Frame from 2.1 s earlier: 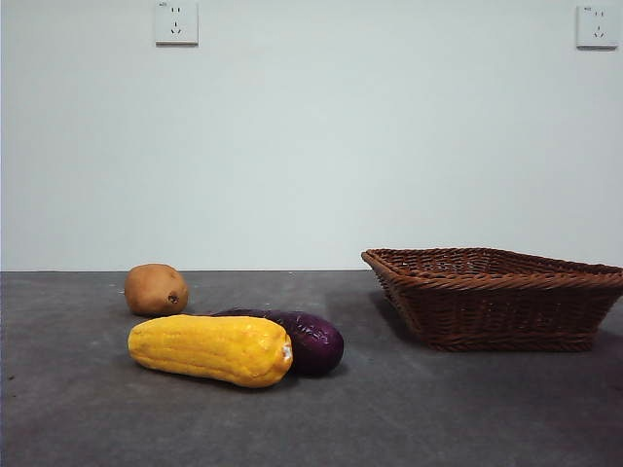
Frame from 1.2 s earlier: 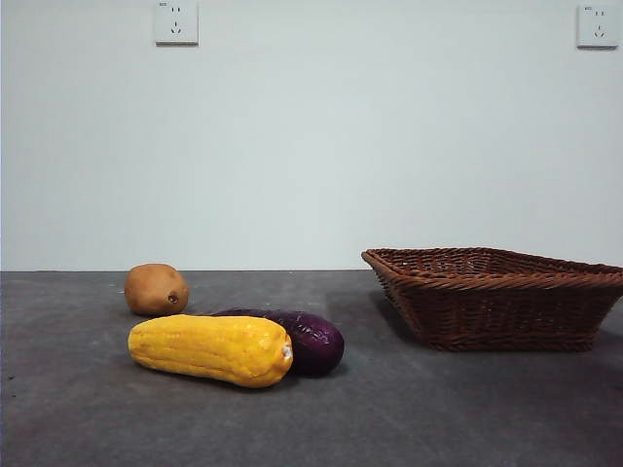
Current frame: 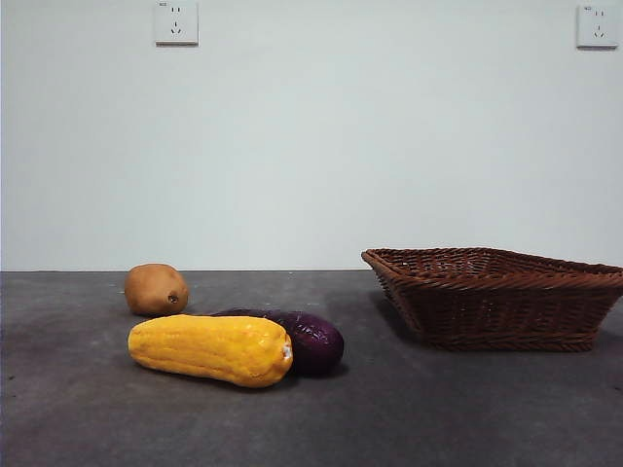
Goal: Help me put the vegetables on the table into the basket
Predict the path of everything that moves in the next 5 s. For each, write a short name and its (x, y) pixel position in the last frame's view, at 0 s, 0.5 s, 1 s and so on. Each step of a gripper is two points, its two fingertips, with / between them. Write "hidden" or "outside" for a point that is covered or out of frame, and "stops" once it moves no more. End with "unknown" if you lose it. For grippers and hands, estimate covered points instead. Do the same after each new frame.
yellow corn cob: (210, 350) (210, 350) (210, 350) (210, 350) (210, 350) (210, 350) (209, 352) (206, 354) (251, 37) (276, 116) (307, 206)
brown wicker basket: (494, 298) (494, 298) (494, 298) (492, 296) (498, 245) (509, 203) (512, 199) (513, 199) (506, 196) (382, 188) (395, 197)
left gripper: outside (5, 213)/(0, 207) (10, 250)/(0, 239) (26, 250)/(10, 240) (74, 217)/(57, 212) (118, 291)/(130, 253) (148, 367)/(169, 317) (177, 386)/(187, 354) (245, 51)/(227, 84) (296, 108)/(249, 141) (274, 141)/(207, 182)
right gripper: outside outside (512, 220)/(596, 246) (526, 269)/(565, 277) (546, 224)/(555, 226) (554, 178)/(561, 180) (556, 174)/(564, 176) (556, 175)/(564, 177) (556, 166)/(564, 168) (425, 155)/(433, 157) (432, 158)/(440, 160)

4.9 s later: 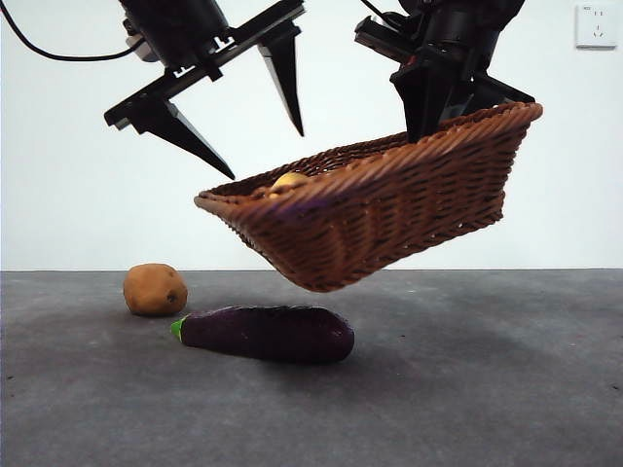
yellow corn cob: (294, 199) (359, 229) (383, 234) (383, 233) (379, 227) (373, 228) hidden (358, 219) (424, 217) (445, 207) (461, 211)
brown potato: (156, 289) (156, 289) (155, 289) (158, 274) (216, 186) (330, 89) (373, 143) (403, 192) (468, 197) (487, 191) (504, 196)
brown wicker basket: (377, 195) (463, 205) (477, 211) (477, 212) (467, 210) (439, 201) (409, 189) (456, 197) (515, 200) (532, 199) (544, 203)
left gripper: (303, 135)/(234, 179) (167, 165)/(106, 195) (176, 265)/(116, 289) (187, 272)/(135, 292) (248, 184)/(193, 204) (372, 88)/(301, 104) (402, 104)/(320, 111) (320, 109)/(252, 124) (257, 181)/(234, 191) (269, 284)/(282, 270) (290, 330)/(302, 308)
right gripper: (416, 154)/(423, 156) (494, 173)/(502, 174) (512, 184)/(520, 184) (510, 185)/(518, 185) (502, 181)/(510, 182) (479, 170)/(487, 171) (451, 158)/(459, 160) (497, 165)/(505, 167) (558, 170)/(565, 172) (577, 169)/(585, 171) (592, 175)/(600, 176)

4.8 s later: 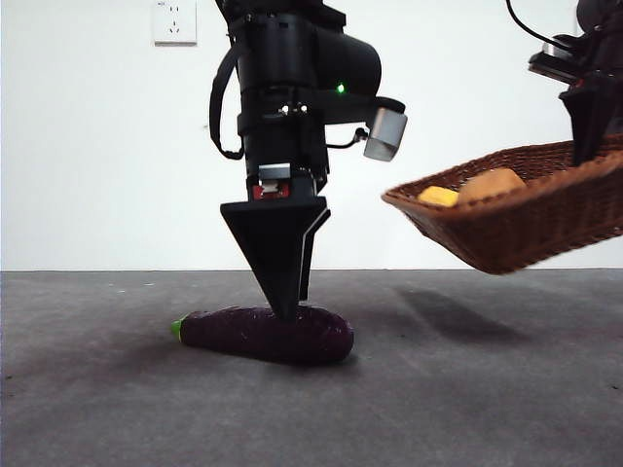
yellow corn cob: (448, 208) (476, 214) (478, 215) (343, 205) hidden hidden (399, 225) (404, 256) (408, 277) stops
brown potato: (492, 193) (518, 200) (519, 201) (389, 187) (282, 156) (306, 164) (424, 213) (435, 252) (439, 277) stops
purple eggplant: (267, 335) (267, 335) (266, 245) (289, 62) (264, 82) (295, 153) (426, 198) (434, 238) (435, 266) stops
brown wicker basket: (534, 201) (556, 206) (558, 206) (441, 195) (340, 175) (362, 180) (477, 222) (484, 267) (486, 297) stops
left gripper: (288, 323)/(303, 300) (292, 340)/(302, 318) (301, 244)/(305, 230) (320, 18)/(285, 45) (297, 51)/(253, 67) (287, 0)/(230, 23) outside outside outside outside outside
right gripper: (579, 171)/(587, 173) (608, 179)/(615, 181) (609, 180)/(617, 181) (483, 164)/(490, 166) (391, 139)/(399, 141) (412, 147)/(420, 149) (517, 189)/(525, 190) (522, 244)/(547, 246) (509, 249)/(563, 256) (483, 184)/(568, 199) outside

